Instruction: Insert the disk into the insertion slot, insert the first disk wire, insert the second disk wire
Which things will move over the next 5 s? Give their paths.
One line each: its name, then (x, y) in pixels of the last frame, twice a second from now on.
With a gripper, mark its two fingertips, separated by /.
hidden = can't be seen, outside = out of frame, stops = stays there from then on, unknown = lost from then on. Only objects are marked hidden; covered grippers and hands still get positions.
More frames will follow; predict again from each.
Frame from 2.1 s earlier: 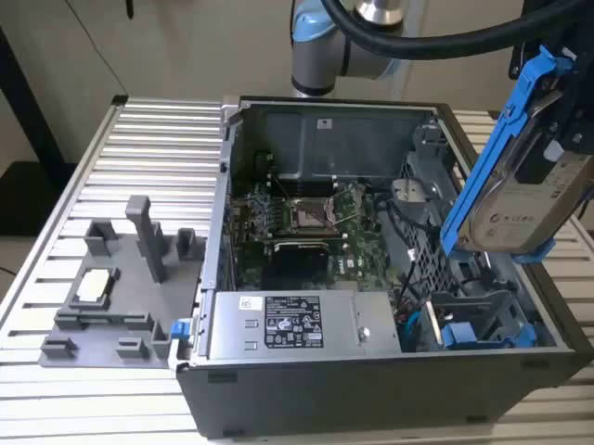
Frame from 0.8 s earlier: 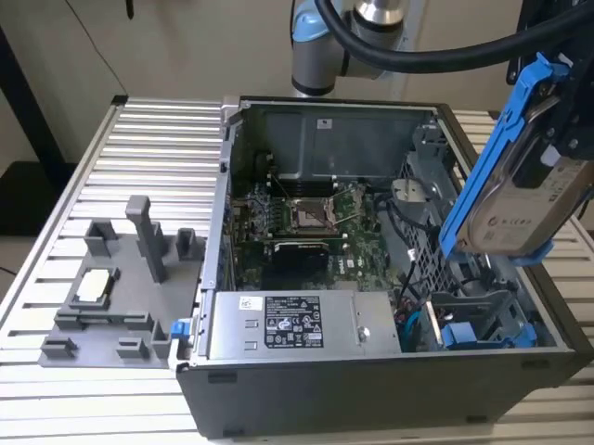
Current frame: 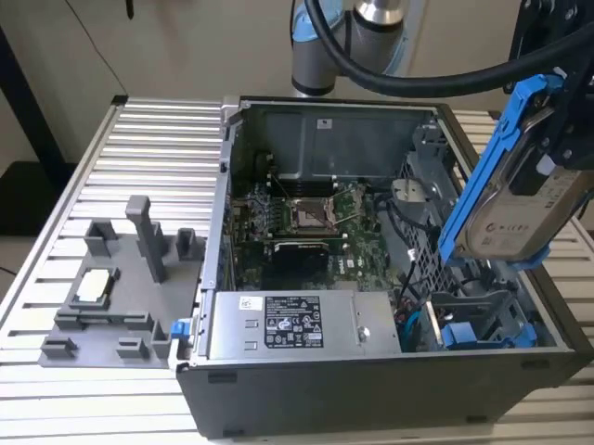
hard disk in blue caddy: (534, 183) (531, 191) (528, 199) (526, 206) (523, 213) (522, 220) (519, 227) (517, 234) (515, 240) (513, 246) (511, 252)
gripper: (494, 181)/(504, 197) (493, 188)/(503, 204) (492, 195)/(501, 211) (489, 200)/(498, 216) (486, 205)/(494, 221) (485, 208)/(493, 225) (484, 216)/(493, 232) (483, 221)/(491, 237) (480, 228)/(488, 244) (479, 233)/(487, 249) (477, 239)/(484, 255)

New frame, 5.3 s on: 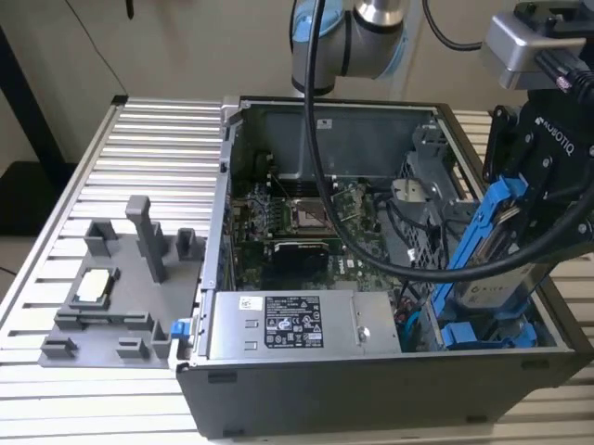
hard disk in blue caddy: (510, 256) (507, 262) (503, 269) (499, 276) (493, 286) (486, 297) (480, 307) (473, 318) (469, 324) stops
gripper: (475, 242)/(483, 258) (473, 248)/(480, 264) (469, 254)/(476, 270) (465, 259)/(472, 275) (462, 265)/(468, 280) (458, 270)/(465, 286) (455, 275)/(461, 291) (454, 276)/(460, 292) (454, 268)/(465, 294) (462, 255)/(474, 281) (471, 241)/(483, 267)

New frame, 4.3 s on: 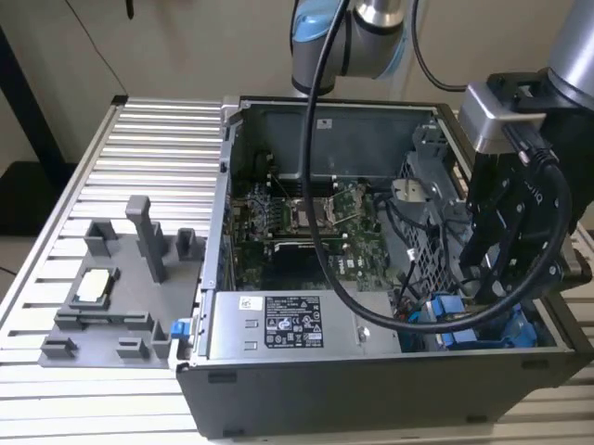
gripper: (459, 261)/(470, 286) (468, 246)/(480, 272) (473, 239)/(486, 265) (486, 237)/(500, 264) (491, 234)/(505, 259) (489, 230)/(504, 255) (485, 224)/(500, 248) stops

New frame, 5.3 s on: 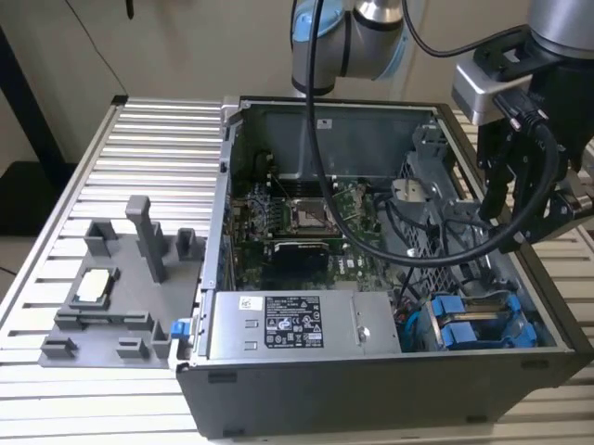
gripper: (483, 226)/(498, 249) (483, 226)/(499, 249) (485, 230)/(497, 247) (489, 236)/(492, 242) (489, 236)/(492, 242) (488, 238)/(492, 244) (489, 240)/(492, 246) (490, 242)/(494, 248) (491, 245)/(495, 251) (491, 248)/(495, 254) (495, 254)/(499, 260)

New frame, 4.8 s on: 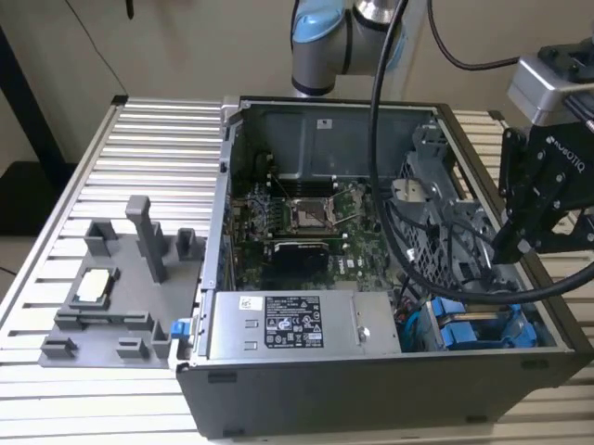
gripper: (494, 252)/(498, 258) (496, 256)/(499, 262) (495, 257)/(499, 263) (494, 257)/(498, 263) (494, 259)/(497, 266) (493, 260)/(497, 266) (493, 261)/(496, 267) (490, 265)/(493, 271) (490, 269)/(493, 276) (491, 276)/(494, 282) (490, 278)/(493, 285)

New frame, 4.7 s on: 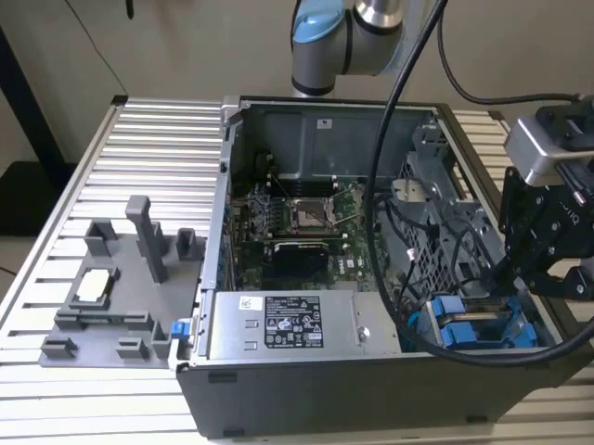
gripper: (491, 277)/(494, 284) (489, 279)/(492, 285) (487, 281)/(490, 288) (485, 281)/(488, 288) (486, 282)/(488, 289) (486, 283)/(488, 289) (485, 284)/(488, 290) (484, 285)/(486, 292) (482, 288)/(484, 295) (481, 284)/(486, 296) (490, 273)/(495, 285)

